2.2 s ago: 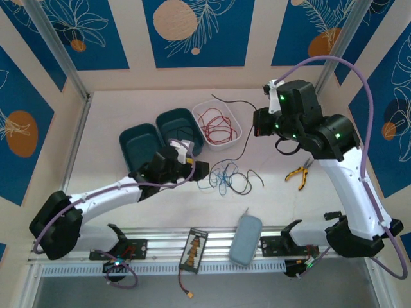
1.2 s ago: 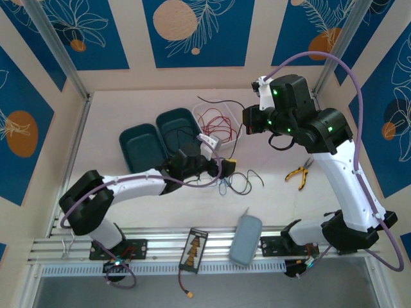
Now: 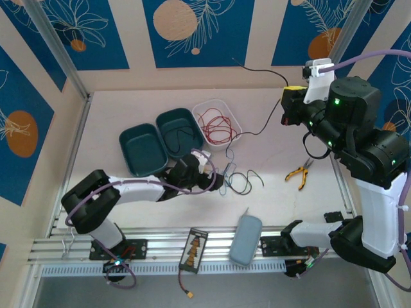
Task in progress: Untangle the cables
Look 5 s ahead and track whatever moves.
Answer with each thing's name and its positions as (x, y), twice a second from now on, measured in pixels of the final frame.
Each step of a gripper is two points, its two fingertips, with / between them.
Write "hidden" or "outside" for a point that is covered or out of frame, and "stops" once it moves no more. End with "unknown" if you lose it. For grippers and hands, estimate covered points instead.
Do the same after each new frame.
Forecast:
black cable: (260, 109) (258, 107) (268, 99) (267, 93) (231, 98) (202, 99) (186, 112) (182, 127) (181, 134) (179, 137) (179, 137)
light blue cable: (217, 175) (217, 175) (215, 178) (209, 187) (204, 194) stops
light blue cable: (227, 171) (227, 173) (226, 176) (225, 178) stops
robot's left gripper: (206, 170)/(222, 177) (221, 167)/(232, 176) (225, 175)/(225, 175) (218, 173)/(231, 182) (189, 161)/(209, 171) (140, 155)/(166, 157) (133, 158)/(159, 159) (134, 158)/(160, 159) (137, 160)/(162, 161) stops
robot's right gripper: (287, 90)/(287, 90) (281, 87)/(281, 87) (301, 79)/(301, 79) (300, 75)/(300, 75) (249, 74)/(250, 74) (213, 76)/(213, 76) (192, 91)/(192, 91) (196, 116)/(196, 116) (195, 134)/(195, 134) (191, 137)/(194, 137) (188, 127)/(199, 123)

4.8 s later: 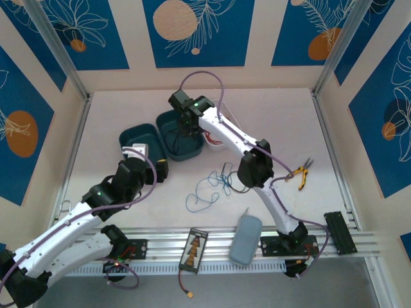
black cable: (241, 178) (241, 178) (241, 178) (241, 178) (241, 178) (241, 173) (241, 164) (239, 158) (238, 154) (240, 144) (243, 141)
robot's left gripper: (137, 160)/(162, 161) (147, 155)/(171, 158) (176, 166)/(193, 171) (186, 171)/(202, 176) (190, 171)/(208, 176) (186, 169)/(205, 173) (185, 167)/(204, 172) (182, 165)/(202, 171) (179, 165)/(199, 170) stops
robot's right gripper: (187, 132)/(196, 130) (204, 134)/(218, 131) (241, 159)/(263, 164) (248, 178)/(259, 183) (246, 184)/(250, 185) (254, 167)/(254, 167) (256, 153)/(256, 153) (249, 147)/(249, 147) (245, 142)/(245, 142) (247, 129)/(247, 129) (253, 124)/(253, 124)

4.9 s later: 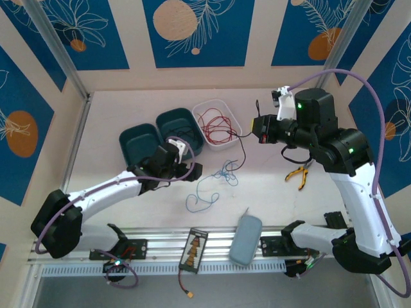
black cable: (242, 137) (246, 156) (249, 171) (250, 171) (248, 193) (245, 185) (227, 161) (204, 135) (185, 115) (182, 123) (178, 130)
robot's left gripper: (179, 163)/(199, 168) (179, 163)/(199, 168) (179, 163)/(199, 168) (191, 162)/(210, 169) (193, 162)/(212, 170) (186, 158)/(206, 164) (146, 147)/(171, 149) (131, 155)/(157, 154) (122, 162)/(148, 159) (119, 165)/(145, 163) (121, 166)/(147, 164)
robot's right gripper: (253, 123)/(253, 123) (256, 147)/(256, 147) (269, 160)/(269, 160) (268, 156)/(268, 156) (261, 177)/(261, 177) (259, 173)/(259, 173) (240, 144)/(240, 144) (213, 110)/(213, 110) (186, 98)/(186, 98) (183, 110)/(183, 110) (184, 120)/(184, 120)

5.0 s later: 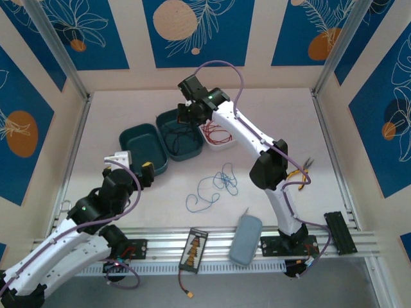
black cable: (178, 130) (180, 133) (180, 136) (180, 137) stops
light blue cable: (226, 180) (226, 180) (226, 180) (226, 180) (226, 180) (226, 180) (226, 180) (226, 180) (225, 179) (220, 177) (216, 174)
robot's left gripper: (121, 166)/(147, 164) (122, 166)/(148, 164) (125, 165)/(151, 164) (126, 166)/(152, 164) (128, 166)/(154, 165) (131, 165)/(156, 164) (137, 165)/(161, 165) (168, 166)/(188, 172) (186, 171)/(203, 179) (201, 178)/(210, 185) (206, 183)/(207, 184)
robot's right gripper: (184, 120)/(184, 120) (182, 117)/(182, 117) (189, 122)/(189, 122) (186, 123)/(186, 123) (182, 126)/(183, 126) (176, 137)/(184, 137) (186, 137)/(201, 137) (220, 157)/(242, 161) (237, 165)/(260, 173) (238, 167)/(261, 175) (235, 170)/(249, 176)

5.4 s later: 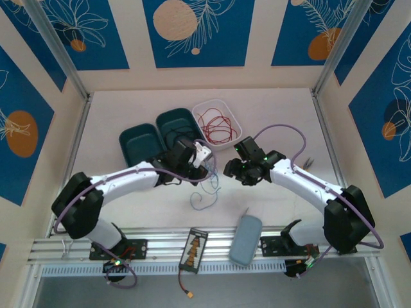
light blue cable: (205, 188) (207, 192) (208, 194) (209, 189) (210, 181) (211, 176) (212, 177) (209, 175) (200, 169) (201, 169) (197, 159)
light blue cable: (212, 173) (212, 175) (210, 179) (211, 176) (214, 169) (217, 165) (221, 167) (228, 170) (244, 176) (247, 178) (247, 178)
robot's left gripper: (206, 173)/(206, 173) (204, 171)/(204, 171) (205, 171)/(205, 171) (203, 161)/(203, 161) (204, 148)/(204, 148) (211, 151)/(211, 151) (215, 153)/(215, 153) (206, 148)/(206, 148) (197, 142)/(197, 142) (197, 142)/(197, 142) (190, 130)/(190, 130)
robot's right gripper: (229, 173)/(241, 177) (222, 169)/(233, 174) (214, 173)/(225, 177) (232, 171)/(233, 172) (244, 169)/(247, 171) (227, 162)/(235, 166) (219, 166)/(225, 169) (241, 170)/(241, 170) (257, 170)/(259, 172) (249, 162)/(259, 168) (247, 162)/(259, 169)

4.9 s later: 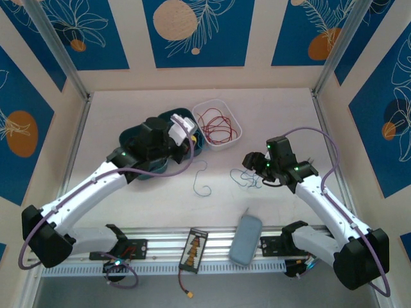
light blue cable: (200, 167) (177, 133) (154, 124) (136, 130) (139, 141) (141, 147) stops
robot's left gripper: (193, 139)/(193, 139) (167, 107)/(167, 107) (128, 93)/(128, 93) (122, 112)/(122, 112) (132, 129)/(132, 129) (139, 141)/(139, 141) (139, 144)/(145, 145) (130, 138)/(152, 138) (127, 139)/(150, 138) (133, 138)/(155, 136) (163, 142)/(180, 145)
robot's right gripper: (247, 162)/(258, 168) (246, 164)/(266, 174) (247, 165)/(267, 176) (247, 163)/(267, 174) (246, 164)/(267, 175) (246, 164)/(267, 175) (246, 166)/(267, 175) (246, 169)/(263, 175) (248, 175)/(261, 178) (251, 178)/(255, 180) (252, 173)/(252, 173)

